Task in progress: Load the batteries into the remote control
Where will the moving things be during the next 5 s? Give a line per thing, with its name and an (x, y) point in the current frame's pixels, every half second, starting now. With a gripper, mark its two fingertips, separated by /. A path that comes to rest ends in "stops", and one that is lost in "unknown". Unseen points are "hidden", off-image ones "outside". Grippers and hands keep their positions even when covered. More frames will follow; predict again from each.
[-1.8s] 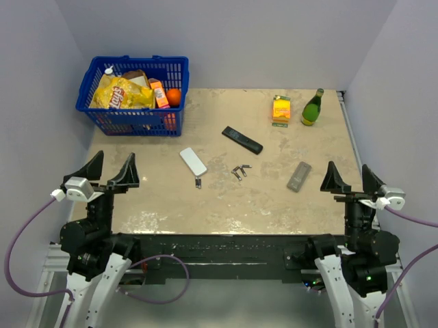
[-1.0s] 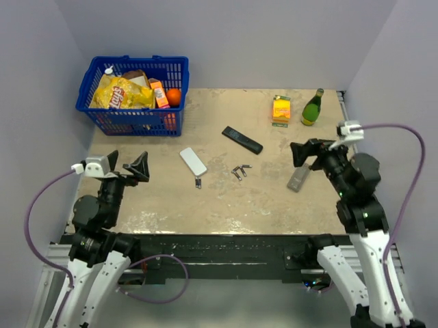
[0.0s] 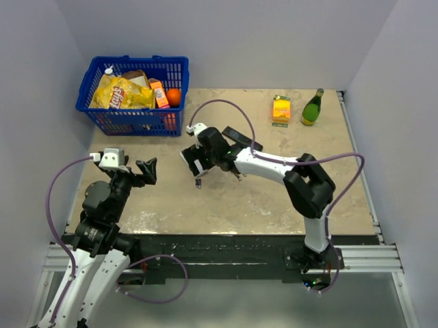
white remote control: (193, 162) (193, 162) (194, 158) (195, 152) (198, 145) (196, 140) (193, 140) (191, 143) (187, 154) (184, 162) (183, 162)
white battery cover: (199, 170) (199, 170) hidden hidden (206, 154) (204, 151) (201, 152) (197, 156) (194, 167) (193, 174) (194, 174)
robot's left gripper: (128, 156)/(155, 157) (128, 156)/(155, 157) (129, 156)/(155, 157) (139, 155)/(162, 155) (171, 142)/(185, 144) (183, 138)/(195, 139) (187, 133)/(192, 133) (187, 135)/(189, 135) (178, 143)/(181, 144) (178, 153)/(179, 154) (173, 150)/(175, 151)
robot's right gripper: (191, 168)/(209, 156) (192, 172)/(208, 161) (195, 169)/(205, 162) (199, 160)/(209, 152) (202, 159)/(213, 150) (199, 155)/(210, 146) (195, 159)/(205, 150) (193, 160)/(205, 150) (196, 167)/(212, 158) (200, 164)/(211, 163) (195, 167)/(204, 167)

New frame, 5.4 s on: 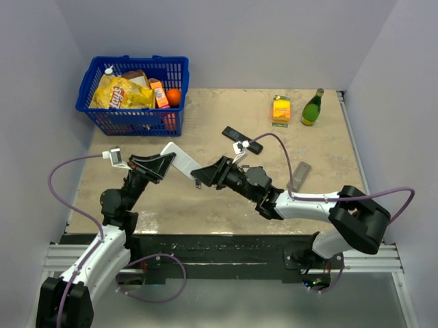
white remote control: (181, 161) (179, 160) (179, 160) (181, 162) (183, 164) (184, 165) (184, 165) (184, 164) (183, 163) (179, 164) (172, 166)
white battery cover: (194, 172) (192, 171) (193, 172) (194, 174) (196, 174) (197, 175) (197, 175) (198, 173) (197, 172) (203, 174) (219, 188)
robot's left gripper: (172, 151)/(173, 152) (172, 152)/(173, 153) (168, 151)/(168, 151) (170, 151)/(170, 151) (174, 156)/(174, 155) (175, 157)/(175, 156) (175, 157)/(175, 155) (174, 156)/(174, 155) (173, 156)/(173, 154) (170, 158)/(171, 157) (162, 160)/(163, 158)
robot's right gripper: (192, 172)/(197, 172) (192, 170)/(195, 170) (193, 170)/(195, 170) (194, 171)/(195, 171) (195, 173)/(198, 173) (196, 172)/(199, 174) (197, 172)/(200, 173) (199, 173)/(201, 174) (200, 172)/(201, 173) (203, 171)/(203, 171) (219, 184)/(219, 184)

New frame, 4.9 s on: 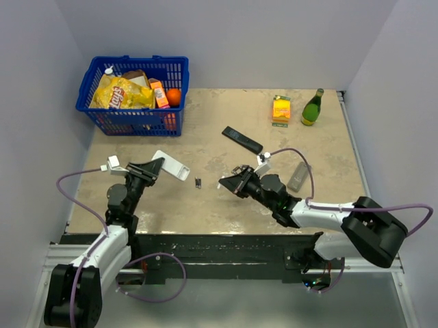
white remote control: (171, 165) (177, 168) (178, 169) (179, 169) (179, 167) (179, 162) (176, 163) (172, 168) (169, 169) stops
white battery cover: (220, 183) (215, 202) (214, 204) (214, 205) (217, 202) stops
robot's left gripper: (160, 159)/(162, 158) (167, 161)/(168, 159) (170, 161)/(171, 160) (170, 160)/(172, 159) (170, 157)/(171, 157) (171, 151)/(172, 151) (172, 149)/(175, 149) (167, 157)/(171, 157) stops
robot's right gripper: (220, 181)/(220, 181) (214, 198)/(214, 198) (215, 205)/(216, 205) (214, 199)/(219, 206) (212, 191)/(224, 196) (228, 188)/(247, 191) (214, 168)/(232, 165) (195, 175)/(204, 172) (191, 178)/(197, 176) (189, 177)/(194, 175) (194, 181)/(198, 179)

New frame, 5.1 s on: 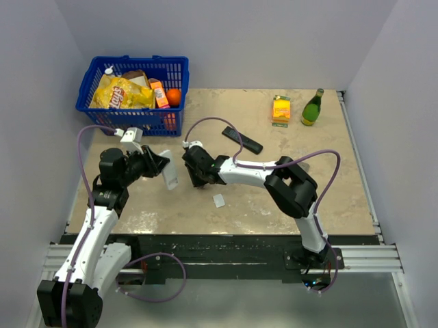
white remote control: (168, 169) (170, 170) (173, 171) (183, 173) (190, 174) (191, 173) (191, 174) stops
small black battery: (202, 184) (207, 184) (212, 184) hidden hidden hidden hidden hidden hidden hidden hidden
robot's left gripper: (164, 158)/(168, 159) (164, 158)/(168, 159) (169, 159)/(172, 159) (185, 159)/(187, 160) (191, 162)/(192, 163) (192, 160)/(192, 162) (192, 162)/(192, 163) stops
robot's right gripper: (194, 182)/(198, 180) (193, 182)/(194, 181) (202, 175)/(203, 174) (197, 172)/(198, 171) (186, 188)/(186, 187) (185, 193)/(185, 192) stops

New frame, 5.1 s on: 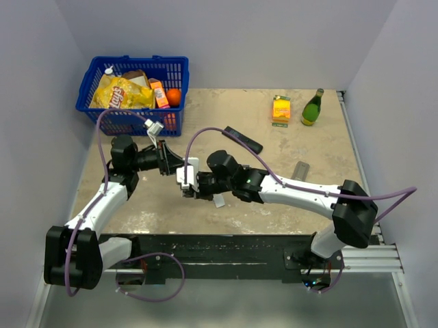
robot's right gripper: (186, 194)/(186, 193) (186, 191)/(186, 190) (187, 192)/(187, 191) (184, 191)/(184, 190) (184, 195)/(184, 194) (183, 199)/(183, 198) (183, 201)/(182, 199) (185, 206)/(184, 199) (190, 206)/(191, 193) (188, 209)/(188, 194) (186, 203)/(186, 191)

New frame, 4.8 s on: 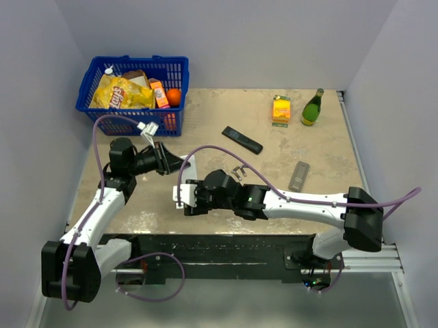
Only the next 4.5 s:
white remote control: (189, 175) (189, 174) (189, 173) (190, 173) (190, 172) (190, 172) (189, 172) (184, 166) (174, 157) (165, 162)
small black battery: hidden hidden hidden hidden hidden (194, 188) (194, 188) (191, 181) (180, 172) (170, 176)
robot's left gripper: (188, 163)/(189, 163) (187, 161)/(189, 161) (188, 162)/(190, 161) (188, 160)/(190, 160) (188, 159)/(190, 158) (188, 161)/(189, 161) (185, 156)/(186, 158) (183, 158)/(184, 160) (165, 141)/(168, 142) (160, 150)/(164, 150)
robot's right gripper: (187, 204)/(187, 190) (186, 202)/(186, 190) (186, 198)/(186, 192) (186, 196)/(186, 192) (186, 204)/(186, 189) (187, 187)/(201, 165) (202, 181)/(218, 175) (202, 183)/(211, 179) (210, 169)/(220, 168) (212, 183)/(219, 182)

